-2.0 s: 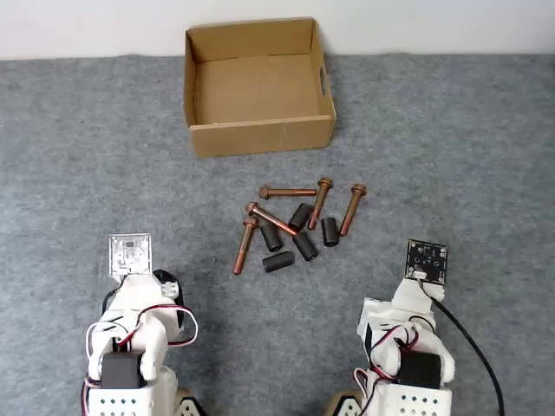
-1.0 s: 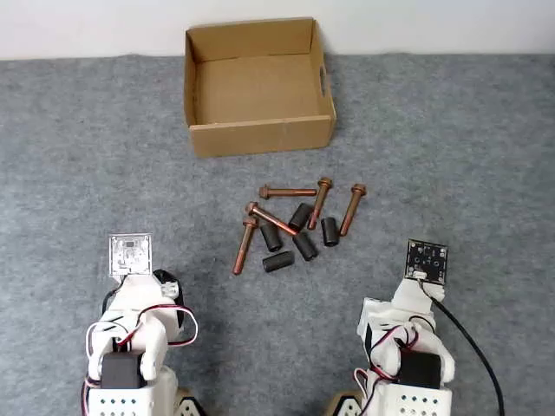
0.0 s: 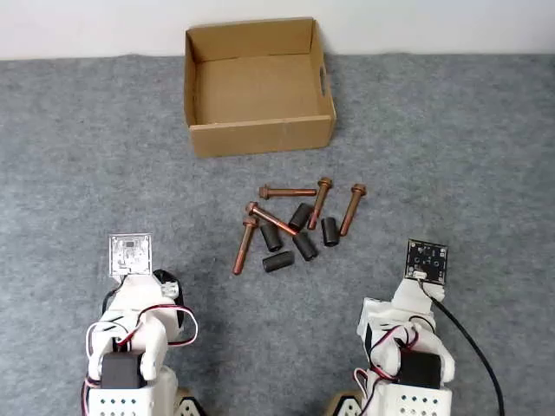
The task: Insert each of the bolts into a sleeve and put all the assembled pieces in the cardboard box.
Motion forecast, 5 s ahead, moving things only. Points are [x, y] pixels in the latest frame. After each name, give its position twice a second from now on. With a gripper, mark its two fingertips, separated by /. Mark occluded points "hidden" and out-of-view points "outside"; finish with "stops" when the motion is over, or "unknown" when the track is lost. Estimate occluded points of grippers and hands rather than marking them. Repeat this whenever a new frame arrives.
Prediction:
right gripper: [382, 304]/[389, 306] [371, 304]/[379, 304] [367, 292]/[375, 292] [366, 272]/[375, 272] [366, 252]/[375, 252] [368, 236]/[377, 234] [336, 240]/[348, 235] [318, 244]/[340, 235] [318, 241]/[341, 233] [320, 236]/[339, 231] [341, 239]/[359, 236]

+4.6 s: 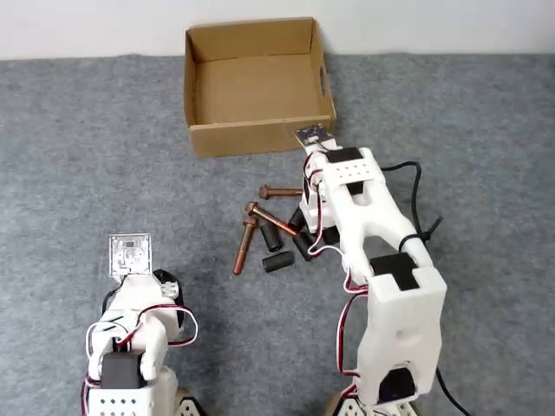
black sleeve: [330, 231] hidden hidden hidden [415, 270] [427, 288] stops
left gripper: [156, 274]/[163, 273] [156, 274]/[163, 273] [156, 274]/[163, 273] [155, 269]/[162, 268] [151, 257]/[159, 257] [155, 243]/[163, 244] [172, 244]/[179, 244] [212, 224]/[227, 230] [229, 228]/[247, 237] [234, 237]/[251, 245] [238, 238]/[252, 245]
right gripper: [321, 235]/[339, 231] [347, 240]/[364, 238] [372, 245]/[390, 245] [392, 253]/[410, 256] [402, 267]/[424, 273] [415, 282]/[436, 290] stops

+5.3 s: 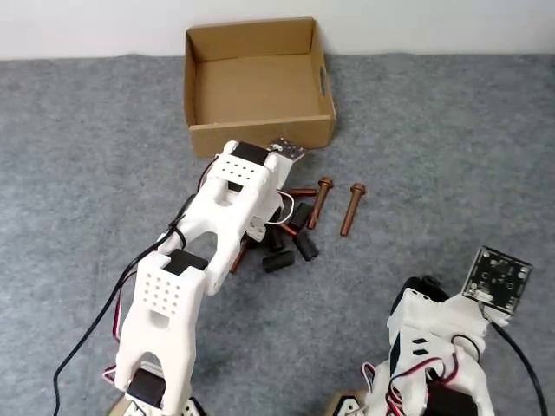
copper bolt: [245, 244] [240, 234] [221, 257] [215, 222] [212, 201] [242, 215] [257, 229] [275, 249] [287, 261] [290, 265] [327, 246]
black sleeve: [429, 286] [428, 286] [398, 282] [346, 275] [304, 278] [291, 269] [291, 269] [291, 267] [291, 266] [291, 267] [327, 247]
left gripper: [243, 239]/[253, 245] [238, 226]/[249, 232] [219, 239]/[232, 244] [206, 210]/[223, 213] [194, 198]/[217, 197] [225, 211]/[247, 209] [243, 223]/[264, 224] [262, 241]/[282, 247] [269, 251]/[295, 263] [271, 252]/[300, 270] [206, 223]/[217, 228]
right gripper: [416, 281]/[440, 289] [414, 283]/[439, 289] [384, 281]/[411, 283] [332, 276]/[357, 271] [290, 280]/[314, 269] [277, 271]/[300, 257] [277, 271]/[300, 257] [278, 269]/[299, 254] [279, 267]/[300, 253] [280, 267]/[300, 253] [312, 245]/[337, 237]

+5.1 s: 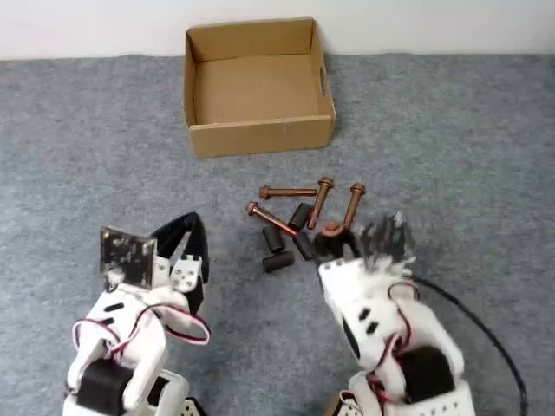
copper bolt: [336, 242] [329, 150] [297, 82] [292, 104] hidden hidden hidden hidden [297, 119] stops
black sleeve: [336, 242] hidden hidden hidden hidden hidden hidden hidden hidden [297, 124] [297, 124]
left gripper: [190, 216]/[197, 218] [170, 241]/[177, 241] [168, 244]/[175, 244] [169, 252]/[176, 252] [169, 256]/[176, 256] [167, 258]/[173, 258] [162, 259]/[169, 259] stops
right gripper: [320, 239]/[346, 233] [313, 146]/[338, 144] [286, 82]/[307, 81] [282, 107]/[303, 104] [282, 112]/[306, 108] [287, 118]/[313, 113] [294, 133]/[318, 127] [292, 162]/[316, 153] [294, 225]/[316, 216] [293, 244]/[315, 234] [296, 254]/[315, 243]

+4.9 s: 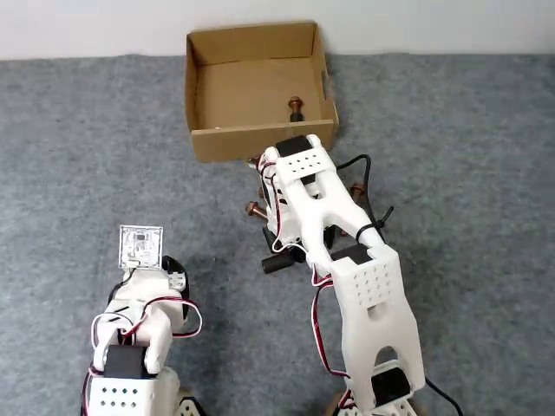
black sleeve: [305, 246] [304, 247] [301, 234] hidden hidden [408, 283] [408, 282] [404, 280] [397, 280] stops
left gripper: [162, 259]/[169, 259] [162, 259]/[169, 259] [162, 259]/[169, 259] [157, 247]/[165, 247] [178, 233]/[198, 230] [211, 214]/[236, 207] [264, 198]/[288, 195] [297, 194]/[319, 198] [306, 197]/[328, 203] [305, 203]/[328, 209] [304, 207]/[322, 213]
right gripper: [296, 255]/[316, 243] [295, 253]/[313, 243] [292, 241]/[309, 231] [317, 260]/[336, 254] [368, 270]/[388, 270] [394, 280]/[415, 284] [396, 284]/[419, 288] [391, 283]/[414, 287] [385, 283]/[408, 287] stops

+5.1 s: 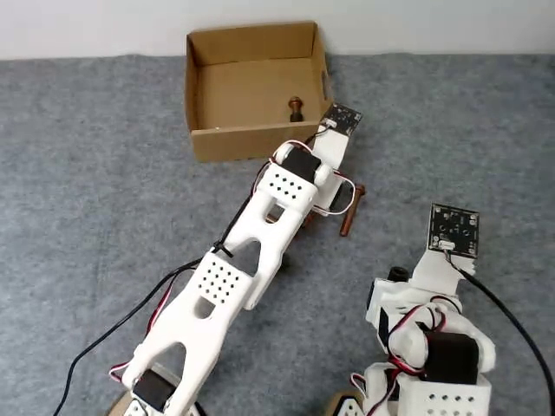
black sleeve: [397, 280] [397, 280] [397, 280] [397, 280] [397, 280] [397, 280] [397, 280] [375, 265] [307, 262] [282, 266] [274, 272]
copper bolt: [317, 202] [319, 208] [320, 214] [322, 218] hidden [321, 159] [284, 191] [261, 212] [247, 201] [249, 210] [251, 212]
left gripper: [304, 207]/[320, 213] [307, 212]/[322, 218] [311, 217]/[324, 223] [314, 216]/[325, 222] [314, 193]/[325, 199] [311, 172]/[324, 179] [272, 197]/[287, 203] [250, 211]/[266, 218] [238, 204]/[256, 206] [241, 214]/[259, 214] [243, 216]/[261, 215]
right gripper: [385, 283]/[408, 287] [385, 283]/[408, 287] [385, 283]/[408, 287] [385, 283]/[408, 287] [385, 283]/[408, 287] [385, 283]/[408, 287] [385, 283]/[408, 287] [361, 270]/[385, 272] [295, 269]/[319, 261] [271, 271]/[294, 259] [263, 276]/[285, 263]

